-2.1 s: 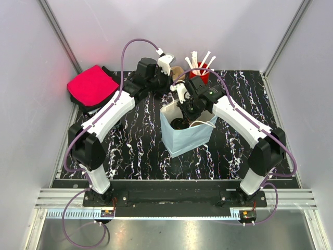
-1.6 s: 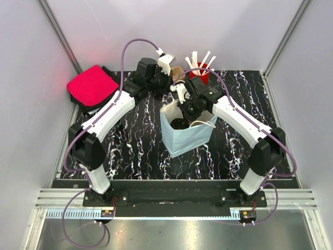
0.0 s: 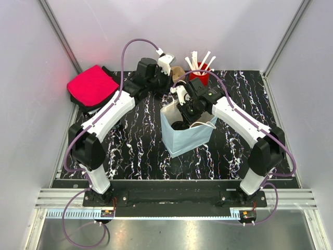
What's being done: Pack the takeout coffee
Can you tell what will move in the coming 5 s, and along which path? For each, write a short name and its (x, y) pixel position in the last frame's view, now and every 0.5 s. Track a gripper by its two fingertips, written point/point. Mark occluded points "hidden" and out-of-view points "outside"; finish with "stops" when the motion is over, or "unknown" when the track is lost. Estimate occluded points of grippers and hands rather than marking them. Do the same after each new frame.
robot's left gripper: (175, 86)/(175, 86) (175, 86)/(175, 86) (175, 86)/(175, 86) (175, 86)/(175, 86) (176, 87)/(176, 87) (182, 90)/(182, 90) (191, 89)/(191, 89) (187, 83)/(196, 92) (169, 69)/(183, 82) (163, 70)/(178, 82) (164, 71)/(178, 83)
robot's right gripper: (185, 124)/(186, 123) (182, 125)/(188, 121) (178, 122)/(187, 112) (183, 122)/(190, 106) (203, 101)/(215, 84) (236, 77)/(254, 73) (236, 71)/(245, 70) (222, 62)/(228, 62) (209, 60)/(215, 60) (206, 57)/(210, 57) (209, 59)/(209, 59)

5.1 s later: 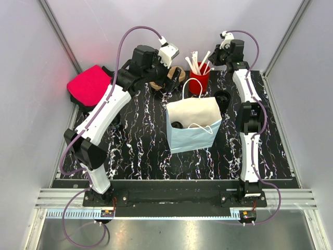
white wrapped straw: (204, 72) (212, 61) (221, 54) (236, 58) (231, 77) (223, 97) (215, 114) (211, 122) (209, 121) stops
robot's left gripper: (164, 71)/(178, 83) (161, 70)/(175, 82) (146, 72)/(161, 82) (128, 76)/(145, 84) (124, 85)/(140, 92) (123, 84)/(139, 92) (123, 86)/(139, 92) (122, 86)/(138, 92) (120, 87)/(137, 94) (112, 89)/(131, 96) (91, 66)/(114, 72)
robot's right gripper: (209, 58)/(209, 58) (218, 42)/(218, 42) (228, 35)/(228, 35) (245, 40)/(245, 40) (239, 64)/(239, 64) (233, 82)/(233, 82) (228, 93)/(228, 93) (227, 97)/(234, 95) (231, 90)/(250, 85) (241, 82)/(263, 78) (252, 72)/(277, 66)

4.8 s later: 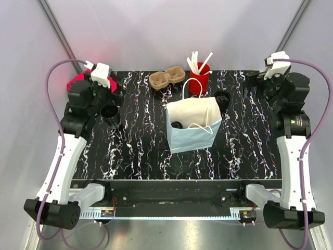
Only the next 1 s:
robot's left gripper: (105, 83)/(125, 90) (78, 58)/(105, 63) (63, 68)/(92, 70)
robot's right gripper: (244, 81)/(266, 76) (259, 65)/(287, 60) (267, 72)/(297, 68)

